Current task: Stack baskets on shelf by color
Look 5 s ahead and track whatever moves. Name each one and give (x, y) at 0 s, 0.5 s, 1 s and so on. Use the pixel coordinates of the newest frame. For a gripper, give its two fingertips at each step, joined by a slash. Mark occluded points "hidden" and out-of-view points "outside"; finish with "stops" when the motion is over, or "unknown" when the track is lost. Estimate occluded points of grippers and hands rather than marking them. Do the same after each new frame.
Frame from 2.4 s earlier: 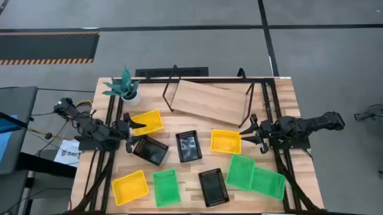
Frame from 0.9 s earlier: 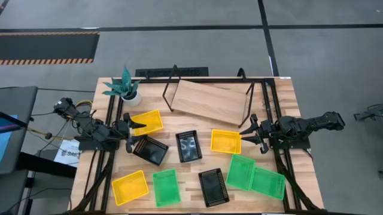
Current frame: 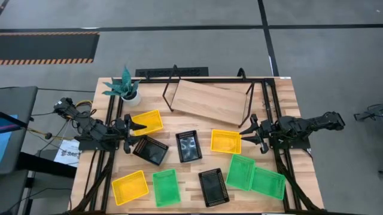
robot's left gripper: (146, 128)/(146, 136) (146, 127)/(146, 134) (144, 123)/(142, 129) (140, 121)/(137, 127) (137, 117)/(134, 125) (137, 118)/(134, 125) (138, 119)/(135, 127) stops
robot's right gripper: (241, 139)/(239, 134) (241, 138)/(239, 134) (245, 127)/(244, 123) (221, 125)/(221, 119) (175, 127)/(176, 118) (153, 135)/(152, 127) (154, 129)/(153, 122) (155, 131)/(154, 124) (160, 132)/(158, 125) (162, 128)/(161, 125) (163, 127)/(163, 127)

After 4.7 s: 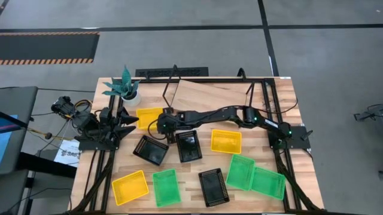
yellow plastic basket: (150, 119) (150, 119) (159, 115) (186, 102) (193, 96) (194, 96) (194, 96) (192, 96) (189, 94) stops
robot's right gripper: (163, 127)/(163, 126) (160, 127)/(160, 127) (172, 122)/(172, 122) (204, 108)/(204, 108) (205, 103)/(205, 102) (204, 105)/(204, 102) (203, 111)/(204, 103) (208, 109)/(209, 108) (210, 88)/(210, 87) (181, 102)/(182, 95) (180, 105)/(180, 97)

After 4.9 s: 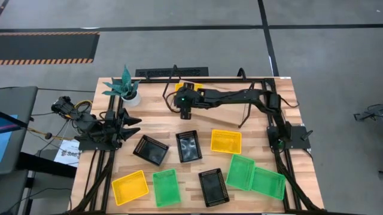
robot's right gripper: (179, 105)/(180, 97) (182, 104)/(183, 98) (187, 104)/(187, 103) (197, 105)/(197, 105) (196, 108)/(196, 107) (199, 105)/(196, 102) (200, 105)/(197, 97) (210, 103)/(210, 103) (207, 93)/(207, 93) (191, 89)/(191, 87) (182, 98)/(185, 91)

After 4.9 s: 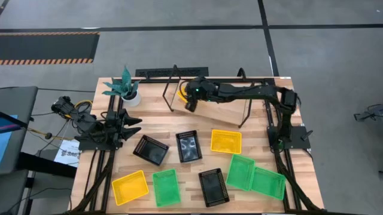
robot's left gripper: (142, 121)/(141, 128) (142, 122)/(141, 130) (142, 122)/(141, 129) (142, 122)/(141, 129) (142, 123)/(141, 130) (142, 125)/(140, 131) (142, 126)/(140, 131) (142, 125)/(140, 132) (143, 128)/(140, 136) stops
robot's right gripper: (183, 97)/(186, 90) (184, 103)/(186, 97) (187, 105)/(187, 104) (185, 108)/(186, 105) (191, 112)/(193, 104) (214, 142)/(220, 136) (207, 145)/(214, 143) (207, 143)/(213, 141) (209, 140)/(210, 140) (207, 140)/(212, 138) (206, 139)/(211, 137)

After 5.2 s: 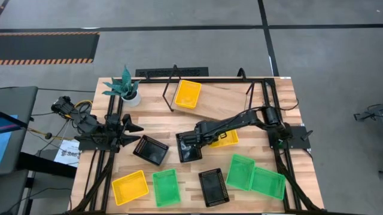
yellow plastic basket: (223, 136) (214, 121) (204, 106) (193, 88) (188, 84) (188, 87) (188, 88) (189, 90) stops
robot's left gripper: (143, 130)/(140, 137) (143, 130)/(140, 138) (143, 130)/(140, 138) (143, 130)/(141, 138) (143, 129)/(141, 137) (143, 130)/(142, 138) (143, 130)/(142, 138) (143, 130)/(142, 138) (143, 130)/(142, 138) (143, 138)/(140, 145) (143, 141)/(140, 147)
robot's right gripper: (207, 140)/(212, 138) (210, 140)/(210, 140) (201, 132)/(201, 131) (187, 98)/(187, 97) (185, 99)/(185, 99) (186, 101)/(186, 101) (186, 102)/(187, 100) (187, 101)/(188, 97) (182, 102)/(185, 94) (160, 139)/(160, 130) (160, 163)/(157, 155)

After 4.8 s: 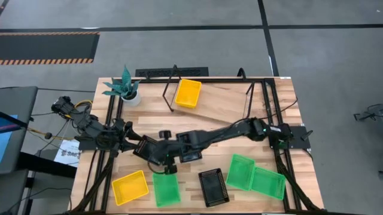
black plastic basket: (151, 150) (151, 150) (151, 150) (156, 141) (160, 132) (177, 116) (205, 99) (213, 99) stops
robot's right gripper: (157, 159)/(156, 150) (163, 162)/(160, 155) (166, 159)/(163, 152) (165, 156)/(164, 154) (162, 152)/(162, 152) (184, 122)/(184, 121) (208, 110)/(208, 109) (212, 111)/(212, 110) (210, 110)/(210, 110) (210, 112)/(211, 108) (193, 126)/(195, 117)

